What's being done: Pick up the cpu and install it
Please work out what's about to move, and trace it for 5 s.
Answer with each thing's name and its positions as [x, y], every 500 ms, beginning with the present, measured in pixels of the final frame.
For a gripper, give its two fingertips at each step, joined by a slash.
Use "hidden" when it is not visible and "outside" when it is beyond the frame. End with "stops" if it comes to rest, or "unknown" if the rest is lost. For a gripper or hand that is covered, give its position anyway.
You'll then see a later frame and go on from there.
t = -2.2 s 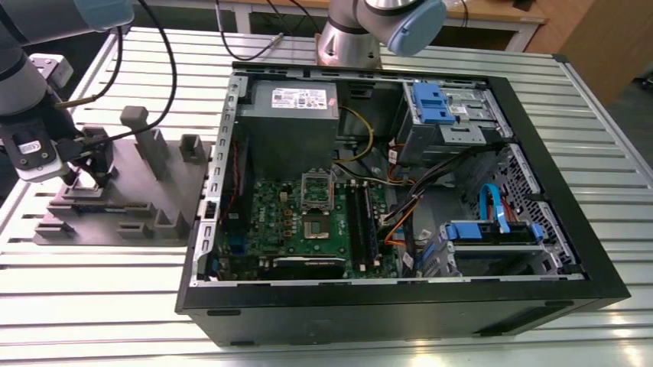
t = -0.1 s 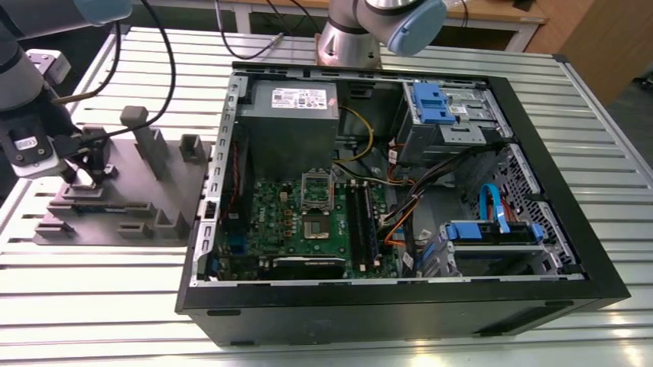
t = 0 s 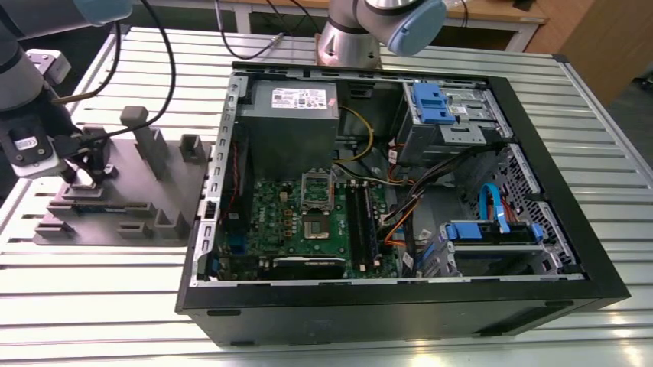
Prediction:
silver square CPU: [85, 177] [82, 175] [78, 170] [73, 165] [69, 161] [65, 157] [62, 153] [58, 149] [56, 146] [54, 144] [52, 142]
gripper: [103, 187]/[79, 186] [101, 185]/[77, 184] [98, 181]/[73, 180] [93, 174]/[67, 173] [88, 168]/[62, 168] [85, 165]/[58, 164] [83, 162]/[56, 161] [80, 159]/[53, 158] [78, 156]/[50, 155] [74, 151]/[46, 151] [73, 150]/[44, 149]

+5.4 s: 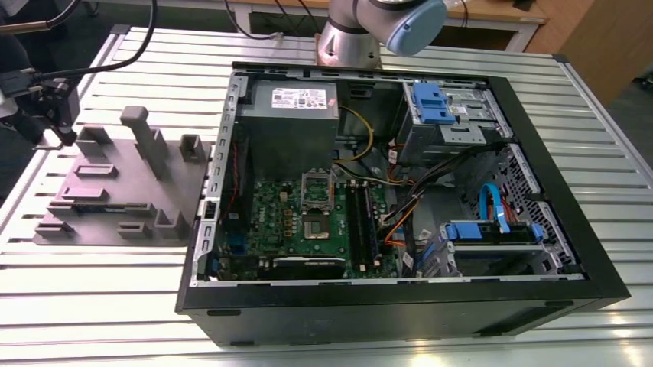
silver square CPU: [50, 140] [51, 140] [52, 140] [47, 134] [41, 126] [34, 118] [37, 116] [41, 116] [46, 116] [51, 116] [53, 115]
gripper: [73, 149]/[44, 149] [75, 149]/[47, 149] [75, 149]/[47, 149] [72, 145]/[43, 144] [66, 137]/[36, 136] [59, 129]/[28, 128] [57, 126]/[25, 125] [56, 126]/[25, 125] [59, 126]/[27, 125] [74, 127]/[43, 125] [76, 125]/[45, 124]

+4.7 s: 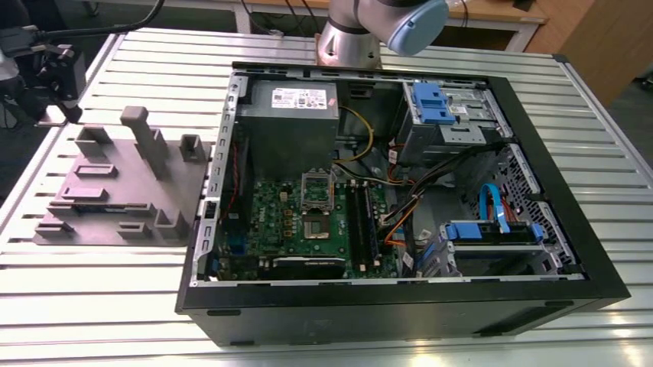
silver square CPU: [54, 116] [52, 113] [46, 106] [44, 103] [44, 103] [45, 103] [48, 101] [47, 98] [44, 93] [40, 86] [38, 84]
gripper: [77, 127]/[46, 125] [75, 123]/[43, 122] [68, 114]/[36, 113] [67, 113]/[35, 112] [67, 113]/[35, 112] [67, 113]/[35, 112] [73, 113]/[41, 112] [75, 112]/[42, 111] [67, 101]/[34, 100] [63, 95]/[28, 94] [63, 95]/[28, 93]

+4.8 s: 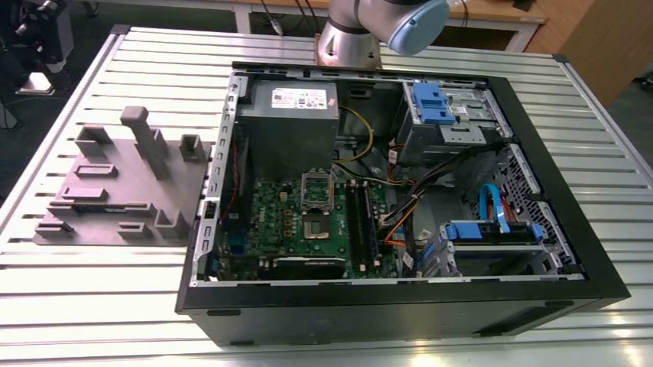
silver square CPU: [38, 84] [38, 84] [43, 84] [46, 84] [49, 84] [51, 84] stops
gripper: [63, 95]/[28, 93] [62, 94]/[28, 93] [67, 94]/[33, 93] [71, 95]/[37, 93] [72, 95]/[38, 93] [74, 95]/[40, 93] stops

